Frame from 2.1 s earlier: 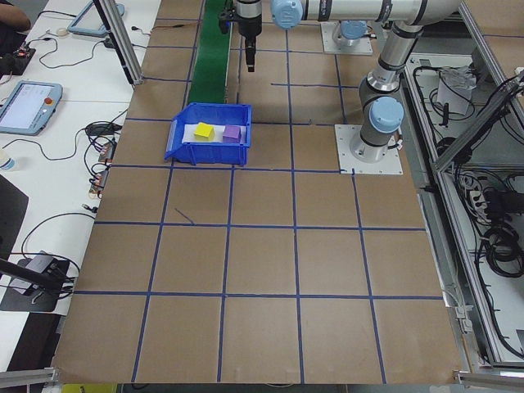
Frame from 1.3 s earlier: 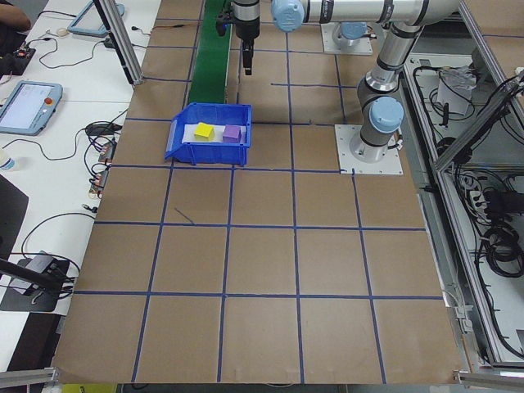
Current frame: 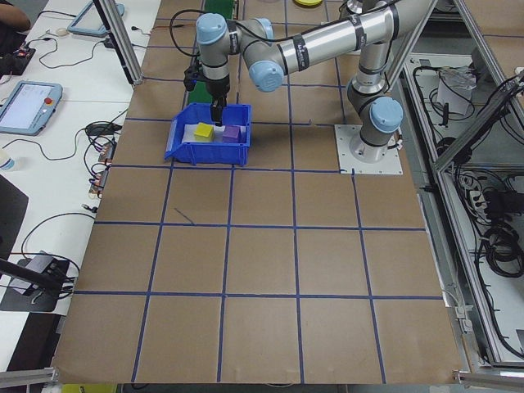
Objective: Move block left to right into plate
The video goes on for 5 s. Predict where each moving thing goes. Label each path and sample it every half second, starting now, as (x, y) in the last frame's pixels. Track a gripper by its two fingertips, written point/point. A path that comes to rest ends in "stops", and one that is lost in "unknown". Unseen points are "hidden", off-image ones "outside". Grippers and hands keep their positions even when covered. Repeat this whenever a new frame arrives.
purple block: (232, 134) (232, 134) (232, 134) (232, 134) (232, 134) (232, 134) (232, 134) (231, 134) (231, 134) (223, 118) (214, 100)
robot's left gripper: (219, 125)/(223, 107) (219, 131)/(222, 113) (225, 127)/(227, 110) (231, 132)/(233, 114) (229, 137)/(231, 120) (226, 142)/(228, 125) (227, 143)/(229, 126) (228, 141)/(229, 128) (230, 139)/(231, 133) (223, 131)/(223, 125) (213, 101)/(215, 95)

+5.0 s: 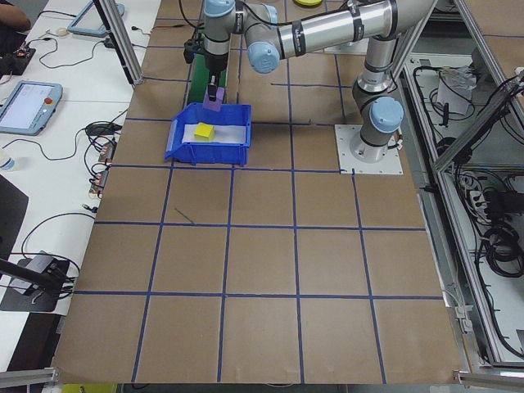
purple block: (214, 98) (212, 89) (211, 87) (210, 86) (209, 83) (209, 80) (209, 76) (210, 71) (210, 66) (210, 61) (211, 56)
robot's left gripper: (213, 98)/(214, 93) (213, 87)/(214, 81) (210, 90)/(210, 83) (210, 94)/(208, 76) (204, 92)/(203, 74) (193, 98)/(195, 81) (192, 121)/(195, 104) (201, 133)/(204, 116) (205, 137)/(209, 121) (204, 139)/(209, 123) (204, 140)/(209, 125)
robot's right gripper: outside outside outside outside outside outside outside outside outside (221, 1)/outside (219, 5)/(225, 2)

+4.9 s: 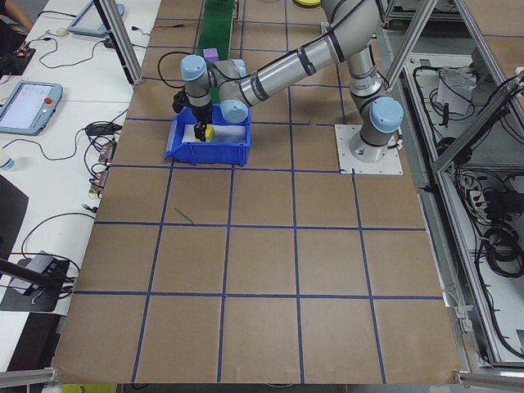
purple block: (210, 57) (211, 53) (212, 49) (213, 46) (213, 42) hidden hidden hidden hidden (215, 23) (215, 21)
yellow block: (204, 133) (202, 131) (201, 124) (200, 105) (199, 85) (199, 77) (200, 78) (201, 74) (202, 69) (203, 64) (204, 60)
robot's left gripper: (203, 140)/(209, 123) (204, 137)/(207, 129) (196, 124)/(200, 116) (194, 80)/(198, 72) (198, 72)/(203, 61) (200, 83)/(205, 67) (215, 74)/(219, 58) (236, 75)/(239, 58) (250, 74)/(251, 57) (250, 74)/(251, 57) (243, 71)/(244, 54)
robot's right gripper: (220, 4)/(226, 2) (218, 5)/(223, 2) (218, 6)/(224, 3) (219, 5)/(224, 2) (219, 6)/(225, 4) (218, 7)/(224, 4) (217, 7)/(222, 5) (215, 6)/(219, 4) (213, 8)/(216, 5) (215, 15)/(217, 13) (219, 22)/(221, 18)

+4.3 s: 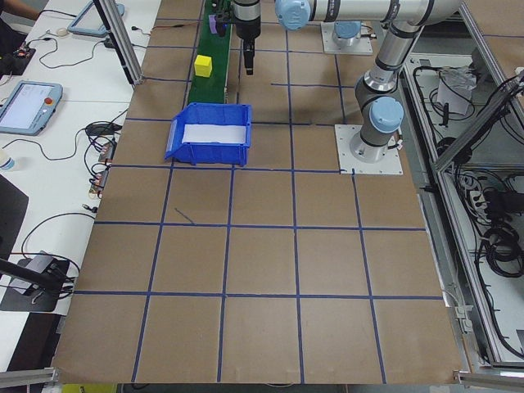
purple block: (215, 24) (215, 21) (215, 19) (215, 16) (213, 13) (212, 9) (212, 6) (213, 3) hidden hidden hidden
yellow block: (203, 66) (204, 61) (204, 57) (205, 53) (206, 48) (207, 43) (208, 39) (208, 35) (209, 31) (210, 26) (211, 22)
robot's left gripper: (250, 74)/(251, 57) (246, 72)/(247, 55) (242, 69)/(243, 53) stops
robot's right gripper: (214, 12)/(216, 10) (218, 20)/(220, 17) (223, 26)/(224, 25) (221, 19)/(222, 18) outside outside (210, 1)/(218, 0) (214, 8)/(216, 7) outside outside outside

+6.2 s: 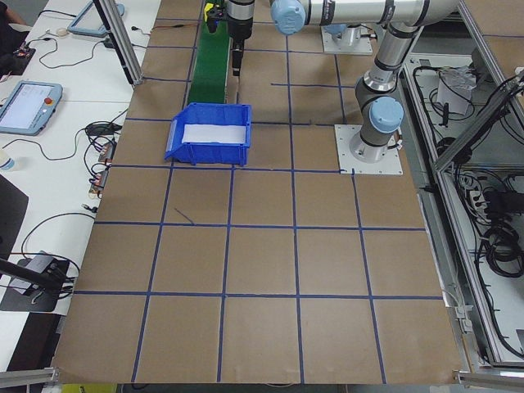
yellow block: (211, 13) (212, 9) (213, 6) (213, 3) hidden hidden hidden hidden hidden hidden hidden
robot's right gripper: outside outside outside (214, 1)/outside (217, 4)/(218, 3) outside outside outside outside outside outside

